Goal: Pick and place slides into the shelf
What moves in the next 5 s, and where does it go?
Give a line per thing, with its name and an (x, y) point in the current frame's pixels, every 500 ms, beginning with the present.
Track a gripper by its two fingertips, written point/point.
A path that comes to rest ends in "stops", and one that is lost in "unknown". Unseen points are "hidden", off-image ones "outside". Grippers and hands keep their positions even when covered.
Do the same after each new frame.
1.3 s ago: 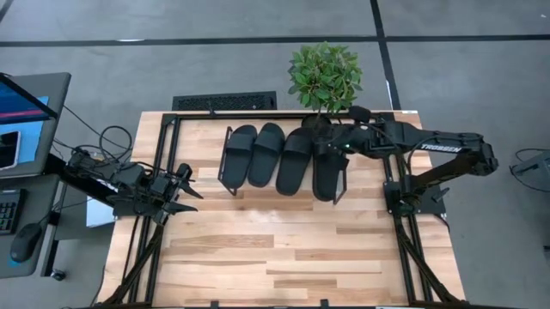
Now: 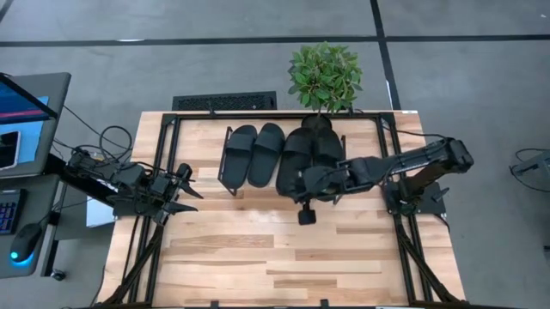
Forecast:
robot's left gripper: (203, 199)/(198, 209) (203, 199)/(198, 210) (203, 199)/(198, 210) (203, 199)/(198, 210) (203, 200)/(198, 210) (203, 200)/(198, 210) (195, 213)/(189, 223) (191, 206)/(185, 216) (203, 203)/(198, 213) (200, 204)/(194, 215) (198, 207)/(192, 217)
robot's right gripper: (280, 193)/(280, 193) (276, 197)/(276, 197) (282, 197)/(282, 197) (292, 194)/(292, 194) (297, 190)/(297, 190) (296, 194)/(296, 194) (347, 162)/(347, 162) (369, 171)/(369, 171) (371, 178)/(371, 178) (365, 199)/(365, 199) (336, 256)/(336, 256)

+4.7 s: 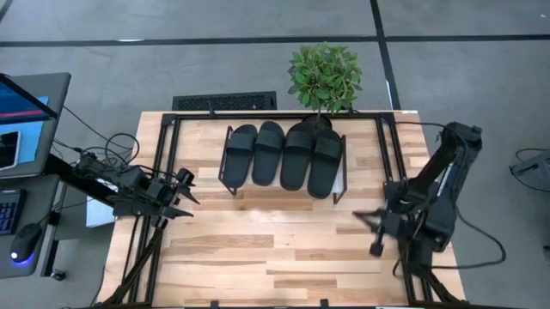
robot's left gripper: (199, 205)/(194, 215) (197, 210)/(190, 220) (198, 211)/(192, 221) (202, 213)/(196, 223) (208, 207)/(203, 217) stops
robot's right gripper: (353, 212)/(353, 212) (332, 208)/(332, 208) (359, 174)/(359, 174) (348, 185)/(348, 185) (344, 185)/(344, 185) stops

